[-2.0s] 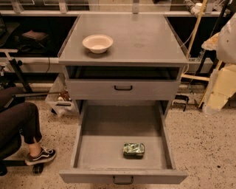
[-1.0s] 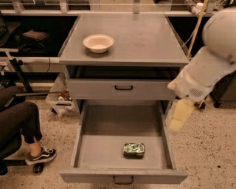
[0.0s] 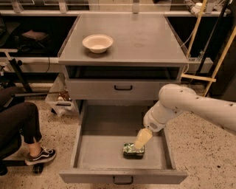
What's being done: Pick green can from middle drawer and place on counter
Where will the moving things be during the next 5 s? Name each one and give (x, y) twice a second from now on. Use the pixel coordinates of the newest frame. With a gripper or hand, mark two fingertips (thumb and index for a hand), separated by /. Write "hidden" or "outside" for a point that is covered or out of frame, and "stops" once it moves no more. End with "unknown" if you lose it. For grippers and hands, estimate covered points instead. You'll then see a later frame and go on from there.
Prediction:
robot gripper with yellow fingers: (135, 149)/(145, 118) (133, 147)/(144, 117) (132, 145)/(144, 116) (135, 145)/(148, 118) (136, 143)/(151, 116) (135, 145)/(150, 118) (132, 150)/(148, 123) (129, 152)/(145, 124) (127, 154)/(142, 126) (125, 156)/(140, 127) (125, 155)/(139, 128)

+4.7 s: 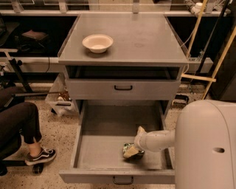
green can: (134, 149) (134, 148) (136, 145) (135, 145) (137, 144) (151, 133) (165, 122) (192, 109) (203, 85) (201, 56) (194, 39)
robot gripper with yellow fingers: (125, 156)/(140, 127) (125, 154)/(138, 129) (127, 148)/(135, 134) (127, 147)/(134, 134) (128, 145)/(136, 134) (141, 132)/(150, 123) (155, 119)/(165, 111) (180, 104)/(192, 97) (190, 80)/(203, 73) (187, 53)/(200, 43) (180, 36)/(194, 24)

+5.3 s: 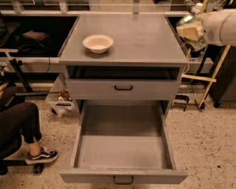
green can: (192, 32) (186, 19) (174, 17) (159, 20) (144, 24) (150, 28) (155, 32) (157, 37) (158, 39) stops
robot gripper with yellow fingers: (177, 30)/(192, 17) (172, 19)/(184, 7) (160, 18)/(171, 6) (146, 22)/(155, 10) (131, 26)/(140, 14) (137, 29)/(146, 18) (143, 32)/(152, 21) (145, 36)/(155, 26) (146, 38)/(156, 27) stops
human hand: (6, 85)/(4, 91) (10, 99)/(16, 103) (10, 106)/(20, 110) (9, 110)/(18, 115) (7, 114)/(17, 120) (10, 120)/(19, 126) (13, 126)/(21, 132) (13, 125)/(23, 132) (10, 123)/(28, 130) (11, 127)/(17, 135) (8, 126)/(17, 133)

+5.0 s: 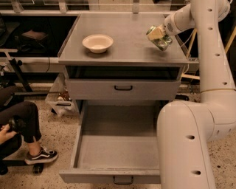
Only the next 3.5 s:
green can: (159, 38) (156, 44) stops
robot gripper with yellow fingers: (147, 37)/(157, 26) (143, 42)/(164, 23) (144, 39)/(167, 16) (146, 35)/(168, 11) outside (135, 10)/(157, 0) (138, 11)/(160, 0) outside

